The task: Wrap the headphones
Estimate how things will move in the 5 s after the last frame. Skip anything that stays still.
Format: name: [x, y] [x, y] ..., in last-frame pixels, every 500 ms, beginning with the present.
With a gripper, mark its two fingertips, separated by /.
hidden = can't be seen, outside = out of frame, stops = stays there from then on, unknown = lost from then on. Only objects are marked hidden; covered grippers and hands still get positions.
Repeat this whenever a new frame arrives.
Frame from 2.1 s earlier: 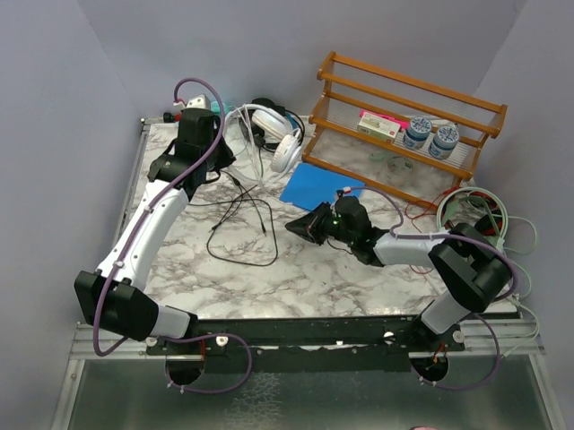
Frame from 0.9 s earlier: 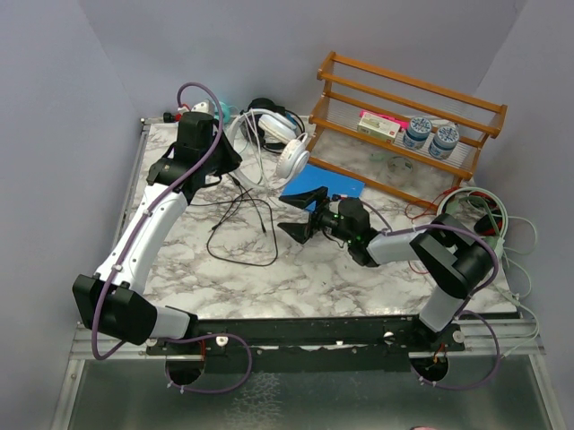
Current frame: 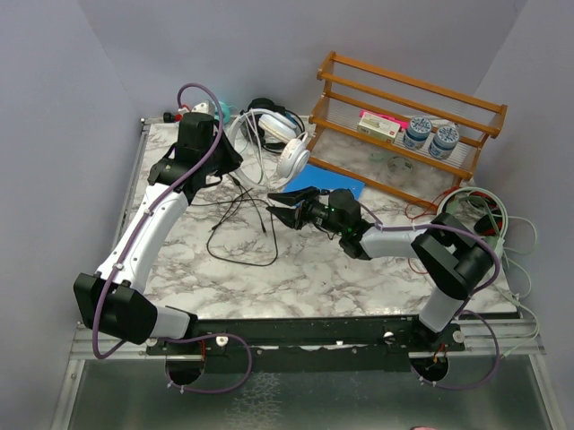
white headphones: [267, 150] [268, 153] [270, 157] [278, 181] [288, 213] [302, 237] [310, 247] stops
robot's left gripper: [238, 159]/[241, 158] [238, 159]/[241, 158] [239, 164]/[242, 163] [247, 179]/[250, 179] [259, 204]/[261, 205] [286, 218]/[288, 219] [292, 232]/[295, 234] [284, 227]/[286, 229] [284, 230]/[286, 231] [274, 226]/[291, 239] [249, 212]/[280, 221]
robot's right gripper: [268, 196]/[267, 208] [264, 201]/[264, 201] [269, 198]/[269, 198] [267, 198]/[267, 198] [275, 225]/[275, 225] [298, 240]/[298, 240] [314, 245]/[320, 245] [335, 240]/[351, 243] [339, 227]/[364, 229] [322, 230]/[348, 225] [321, 233]/[345, 228]

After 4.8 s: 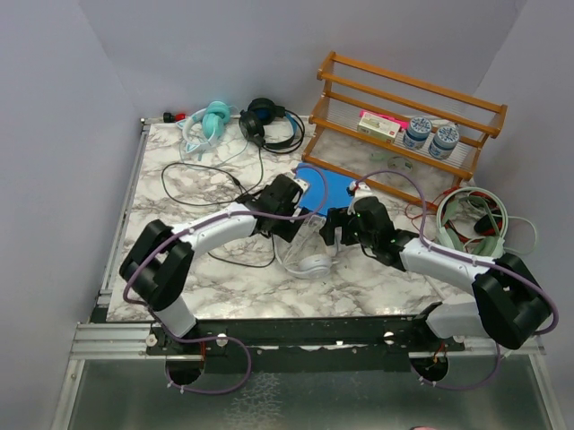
white headphones: [306, 246] [306, 246] [306, 246] [306, 246] [293, 253] [238, 261] [224, 253] [224, 253] [206, 241] [190, 230] [190, 230]
robot's left gripper: [267, 218]/[290, 234] [229, 233]/[260, 226] [224, 272]/[243, 250] [233, 256]/[238, 249] [218, 186]/[218, 186] [204, 149]/[204, 149] [200, 144]/[201, 144] [205, 139]/[205, 138] [207, 139]/[207, 138] [209, 136]/[209, 136] [265, 162]/[265, 162]
robot's right gripper: [322, 232]/[346, 227] [321, 233]/[345, 228] [321, 239]/[347, 233] [320, 242]/[344, 237] [300, 255]/[325, 250] [232, 241]/[255, 234] [233, 231]/[258, 219] [281, 261]/[286, 256] [249, 264]/[249, 264] [238, 254]/[238, 254] [300, 216]/[300, 216]

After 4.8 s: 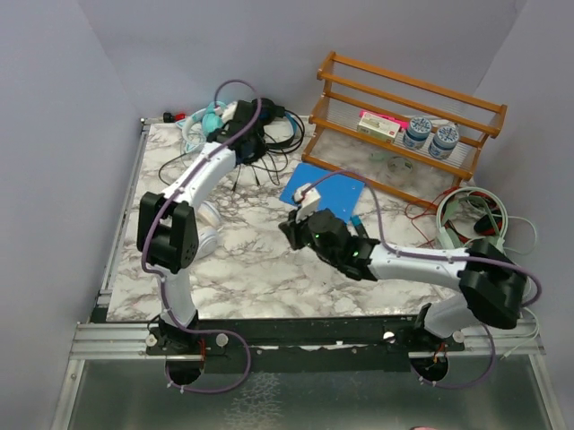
black and blue headphones: [272, 125] [272, 125] [272, 125] [276, 126] [259, 96] [280, 68] [307, 106] [313, 179] [317, 245] [312, 268] [309, 267]
robot's left gripper: [256, 154]/[257, 154] [255, 149]/[271, 137] [262, 154]/[275, 137] [266, 149]/[269, 144] [246, 124]/[247, 122] [240, 95]/[242, 94] [295, 98]/[297, 97] [282, 193]/[283, 194] [296, 237]/[296, 238] [283, 230]/[296, 247] [255, 233]/[286, 237]
robot's right gripper: [282, 224]/[282, 224] [321, 216]/[321, 216] [335, 211]/[335, 211] [338, 212]/[338, 212] [341, 211]/[341, 211] [349, 207]/[349, 207] [364, 204]/[364, 204] [384, 205]/[384, 205] [376, 205]/[376, 205] [365, 206]/[365, 206] [377, 208]/[378, 208]

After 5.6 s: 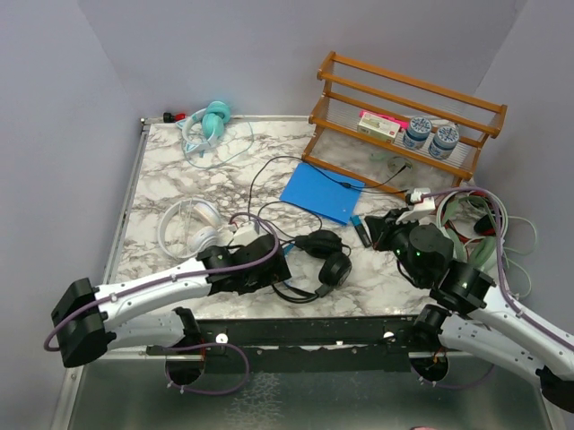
black and blue headphones: [309, 267] [309, 267] [311, 263] [307, 253] [295, 245] [290, 245] [290, 248] stops
robot's left gripper: [258, 284]/[289, 273] [267, 279]/[293, 267] [274, 280]/[280, 278] [269, 251]/[270, 251] [254, 237]/[255, 237] [251, 230]/[253, 230] [255, 233]/[257, 233] [253, 235]/[262, 237] [248, 245]/[269, 249] [245, 241]/[273, 245] [249, 236]/[272, 240]
robot's right gripper: [368, 217]/[368, 216] [368, 216]/[368, 216] [367, 217]/[367, 216] [342, 227]/[348, 225] [320, 230]/[344, 216] [304, 230]/[329, 213] [309, 236]/[325, 226] [314, 238]/[324, 232] stops

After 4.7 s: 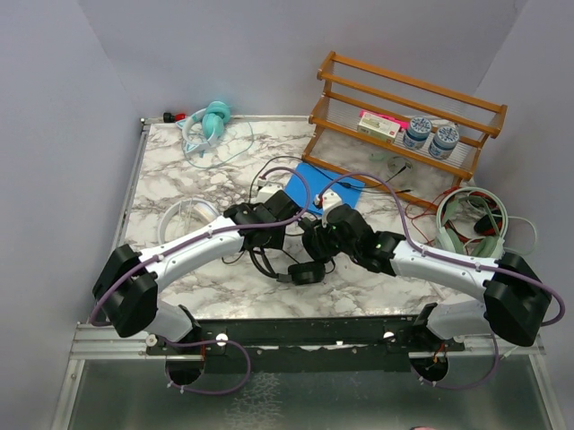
black and blue headphones: [291, 252] [291, 252] [287, 242] [274, 212] [261, 189] [283, 179] [286, 175] [286, 167] [285, 155] [283, 144] [274, 139]
robot's left gripper: [249, 237]/[273, 240] [250, 237]/[269, 240] [248, 237]/[250, 237] [228, 211]/[230, 210] [217, 193]/[219, 192] [245, 186]/[247, 185] [251, 185]/[253, 184] [258, 193]/[260, 192] [271, 203]/[272, 202] [265, 177]/[266, 176] [206, 162]/[208, 160]
robot's right gripper: [315, 240]/[325, 234] [315, 240]/[325, 234] [306, 238]/[330, 223] [336, 219]/[365, 210] [311, 236]/[335, 218] [294, 252]/[309, 227] [282, 221]/[287, 213] [286, 213]/[286, 213] [268, 216]/[268, 215] [249, 252]/[249, 252] [251, 266]/[251, 265]

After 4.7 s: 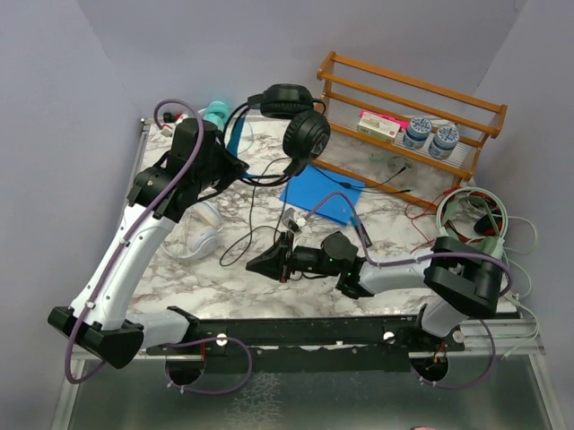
black and blue headphones: [275, 135] [272, 142] [270, 149] [269, 161] [274, 187] [264, 197] [262, 207] [274, 216] [286, 225] [299, 225] [312, 212]
robot's left gripper: [245, 167]/[246, 165] [194, 168]/[196, 166] [200, 174]/[202, 172] [227, 184]/[229, 182] [234, 206]/[236, 205] [226, 210]/[228, 209] [216, 209]/[218, 209] [228, 214]/[230, 214] [246, 221]/[248, 222] [272, 223]/[273, 223] [292, 202]/[294, 202]
robot's right gripper: [246, 264]/[246, 264] [253, 257]/[253, 256] [263, 255]/[263, 255] [256, 258]/[256, 258] [248, 235]/[248, 235] [282, 206]/[282, 205] [302, 196]/[303, 195] [314, 172]/[317, 169] [321, 166]/[323, 165] [307, 201]/[308, 200] [294, 215]/[299, 208]

